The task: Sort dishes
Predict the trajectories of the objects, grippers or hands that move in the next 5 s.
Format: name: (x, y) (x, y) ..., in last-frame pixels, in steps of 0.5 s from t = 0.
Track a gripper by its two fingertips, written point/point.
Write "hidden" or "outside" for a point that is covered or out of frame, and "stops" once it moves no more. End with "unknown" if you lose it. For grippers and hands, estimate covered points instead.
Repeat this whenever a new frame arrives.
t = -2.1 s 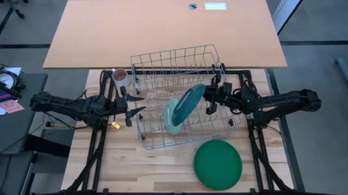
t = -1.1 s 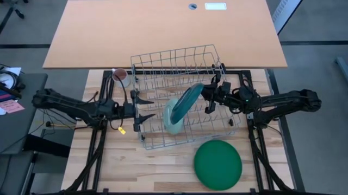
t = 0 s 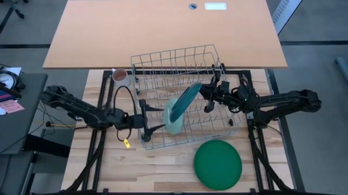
robot's left gripper: (164, 110)/(166, 124) (164, 107)/(166, 121) (165, 112)/(166, 127) (168, 109)/(171, 123) (170, 107)/(175, 120) (170, 106)/(175, 120) (170, 109)/(175, 123) (169, 110)/(174, 124) (170, 111)/(175, 125) (168, 110)/(174, 124) (172, 103)/(178, 118)

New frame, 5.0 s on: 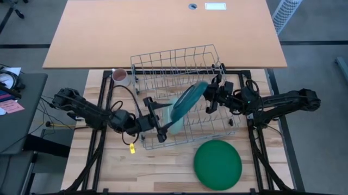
dark teal plate: (189, 101) (189, 92) (189, 89) (188, 93) (187, 96) (187, 97) (192, 97) (197, 98) (203, 99) (224, 109) (223, 114)
robot's left gripper: (172, 103)/(178, 118) (171, 86)/(178, 97) (173, 87)/(174, 89) (171, 90)/(171, 91) (167, 90)/(168, 91) (171, 93)/(171, 93) (173, 99)/(174, 100) (173, 104)/(174, 106) (151, 92)/(157, 98) (142, 92)/(147, 99) (141, 97)/(145, 103)
robot's right gripper: (197, 84)/(197, 84) (204, 76)/(204, 76) (202, 78)/(203, 77) (200, 84)/(205, 78) (211, 87)/(218, 81) (207, 106)/(214, 98) (200, 109)/(206, 103) (204, 104)/(204, 104) (223, 93)/(223, 93) (244, 101)/(245, 101) (240, 103)/(240, 103)

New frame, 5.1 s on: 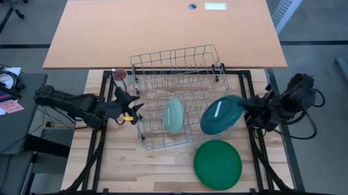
dark teal plate: (222, 115) (228, 119) (233, 123) (232, 106) (234, 86) (240, 84) (229, 97) (220, 102) (212, 101) (210, 104) (210, 105)
robot's left gripper: (141, 97)/(144, 102) (139, 93)/(143, 98) (142, 91)/(146, 96) (147, 90)/(151, 96) stops
robot's right gripper: (236, 105)/(236, 105) (225, 105)/(225, 105) (238, 113)/(238, 113) (237, 104)/(237, 104) (249, 50)/(249, 50) (242, 70)/(242, 70) (229, 81)/(229, 81) (214, 94)/(214, 94) (213, 97)/(213, 97) (210, 97)/(210, 97) (209, 97)/(209, 97)

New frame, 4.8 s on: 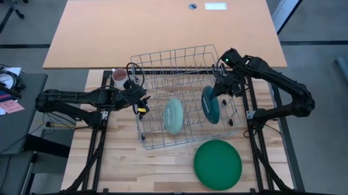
robot's right gripper: (209, 98)/(209, 98) (207, 97)/(207, 97) (206, 96)/(206, 96) (207, 94)/(206, 94) (207, 93)/(206, 92) (207, 93)/(206, 91) (206, 91)/(204, 89) (211, 90)/(208, 86) (212, 87)/(209, 83) (211, 86)/(209, 82) (212, 92)/(211, 88)

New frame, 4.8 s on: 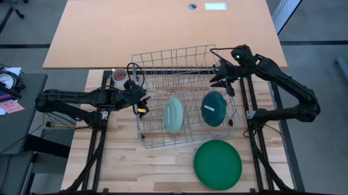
robot's left gripper: (147, 90)/(151, 96) (151, 98)/(153, 104) (160, 112)/(160, 120) (164, 127)/(163, 134) (167, 141)/(166, 149) (162, 148)/(162, 156) (160, 150)/(160, 158) (159, 150)/(159, 158) (157, 151)/(157, 159) (155, 149)/(156, 156) (152, 143)/(153, 151)
robot's right gripper: (210, 86)/(209, 82) (214, 107)/(213, 103) (219, 120)/(219, 116) (212, 132)/(212, 127) (212, 137)/(212, 132) (213, 143)/(214, 138) (213, 150)/(213, 145) (213, 151)/(213, 146) stops

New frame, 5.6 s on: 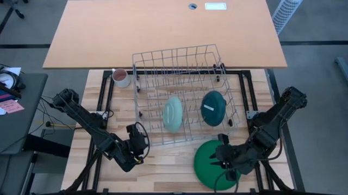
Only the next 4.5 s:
robot's left gripper: (148, 137)/(149, 144) (145, 139)/(146, 145) (140, 139)/(141, 144) (140, 139)/(141, 144) (140, 138)/(140, 144) (139, 141)/(139, 147) (139, 142)/(140, 148) (140, 143)/(140, 148) (140, 143)/(140, 148) (142, 139)/(142, 144)
robot's right gripper: (210, 164)/(209, 159) (213, 168)/(212, 163) (219, 165)/(220, 160) (234, 161)/(237, 158) (237, 157)/(240, 154) (236, 155)/(240, 152) (236, 154)/(240, 151) (238, 153)/(238, 152) (239, 151)/(239, 151) (239, 149)/(239, 149)

